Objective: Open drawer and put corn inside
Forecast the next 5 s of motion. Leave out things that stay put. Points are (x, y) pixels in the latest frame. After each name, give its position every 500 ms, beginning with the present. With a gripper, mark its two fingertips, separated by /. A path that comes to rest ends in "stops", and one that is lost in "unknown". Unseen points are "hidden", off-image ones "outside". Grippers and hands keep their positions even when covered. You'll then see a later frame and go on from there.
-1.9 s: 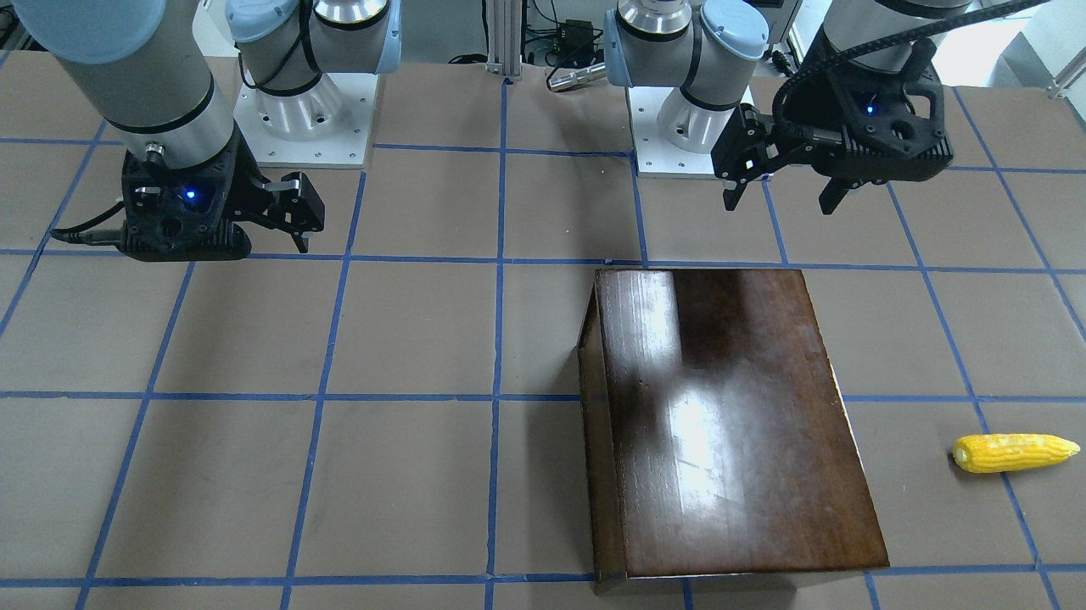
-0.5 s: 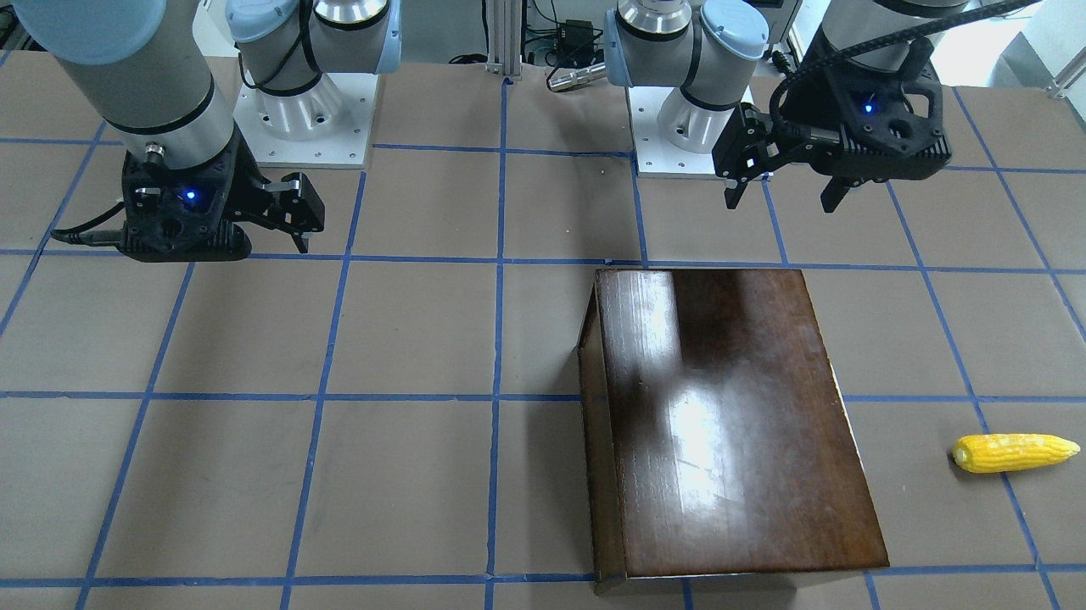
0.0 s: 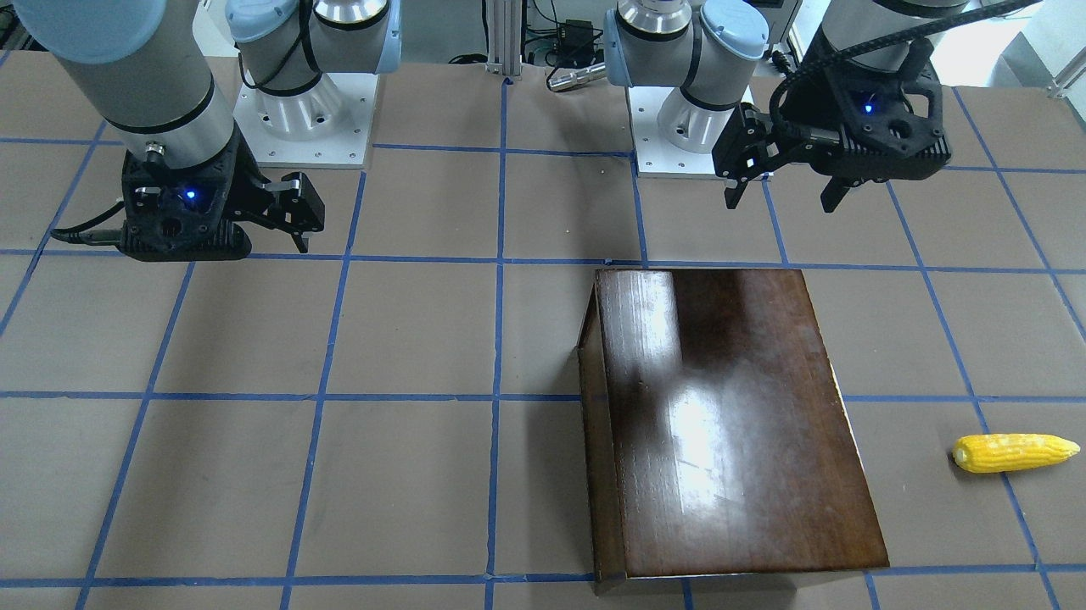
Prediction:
robot's left gripper: (819, 208)/(731, 204) (817, 209)/(730, 205) (840, 226)/(755, 224) (880, 281)/(803, 277) (930, 337)/(861, 326) (927, 392)/(867, 379) (907, 420)/(852, 408) (893, 426)/(841, 414) (884, 426)/(833, 415) (875, 425)/(826, 415) (870, 427)/(822, 417)

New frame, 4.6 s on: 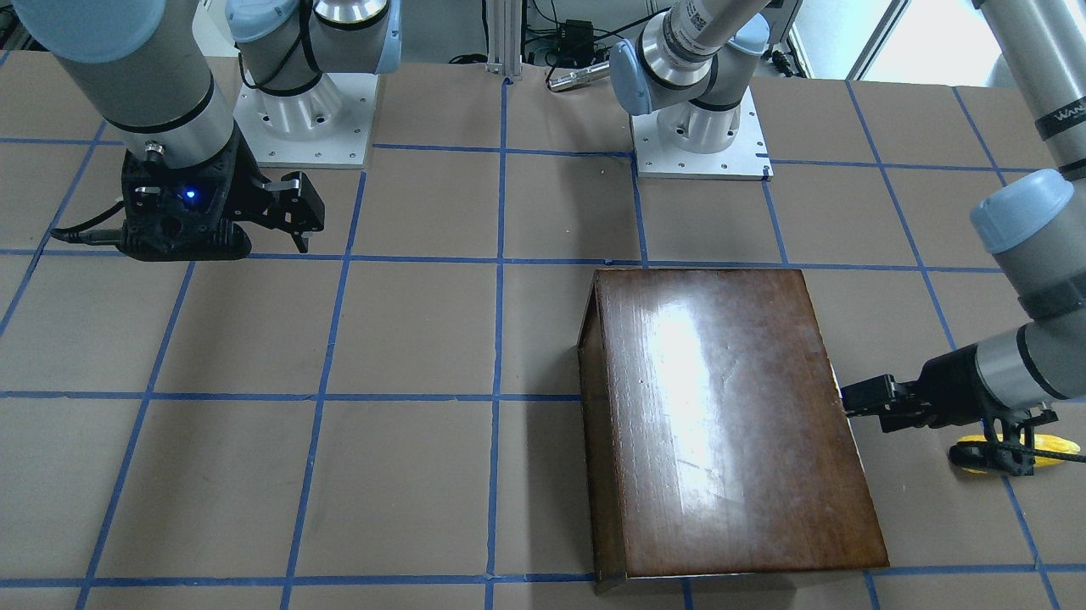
wooden drawer with pale interior: (809, 419) (812, 419) (814, 419) (816, 419) (829, 419) (841, 419) (856, 419) (877, 420) (882, 420) (887, 420) (891, 420)
robot's left gripper: (873, 426)/(824, 416) (870, 427)/(821, 418) (869, 428)/(821, 419) (877, 431)/(828, 425) (888, 431)/(838, 425) (904, 428)/(855, 424) (924, 424)/(876, 422) (949, 416)/(904, 417) (960, 414)/(916, 415) stops

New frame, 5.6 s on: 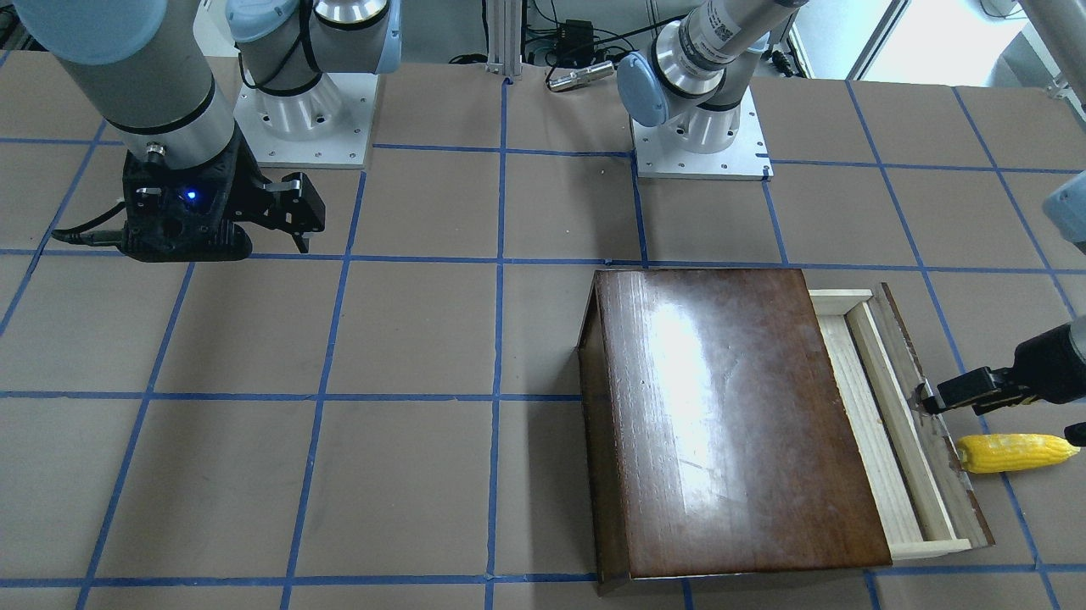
yellow corn cob: (1015, 452) (1015, 452) (1015, 452) (1015, 452) (1015, 452) (1015, 452) (1015, 452) (1015, 453) (1016, 454) (1025, 449) (1055, 430)
robot's left gripper: (970, 409)/(923, 410) (1009, 405)/(956, 404) (1059, 404)/(994, 377) (1066, 428)/(1006, 383) (1064, 470)/(1014, 413) (1044, 478)/(1003, 420) (1023, 476)/(987, 418) (1014, 485)/(980, 429) (1000, 476)/(983, 449) (1015, 464)/(1002, 446) (1049, 443)/(1029, 426)

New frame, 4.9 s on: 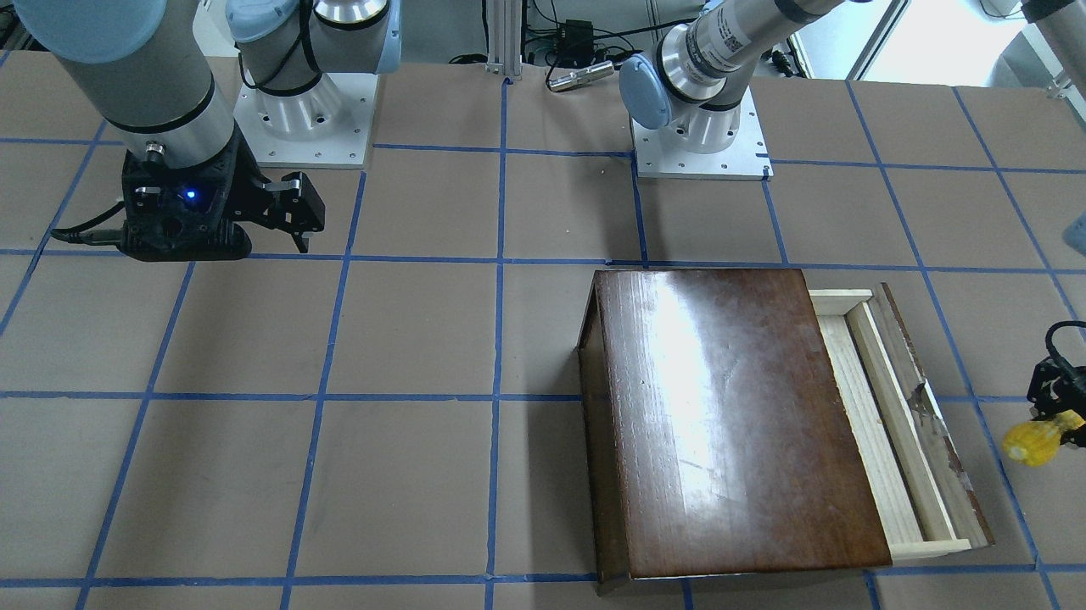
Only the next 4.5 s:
yellow corn cob: (1050, 432) (1034, 420) (1002, 407) (964, 404) (920, 408) (892, 414) (889, 424) (887, 434) stops
robot's left gripper: (1042, 447)/(1024, 429) (1048, 436)/(1023, 422) (1006, 430)/(979, 421) (952, 431)/(927, 429) (914, 434)/(891, 435) (896, 435)/(873, 437) (931, 423)/(866, 426) (938, 398)/(861, 399) (858, 323)/(774, 321) (802, 234)/(717, 233)

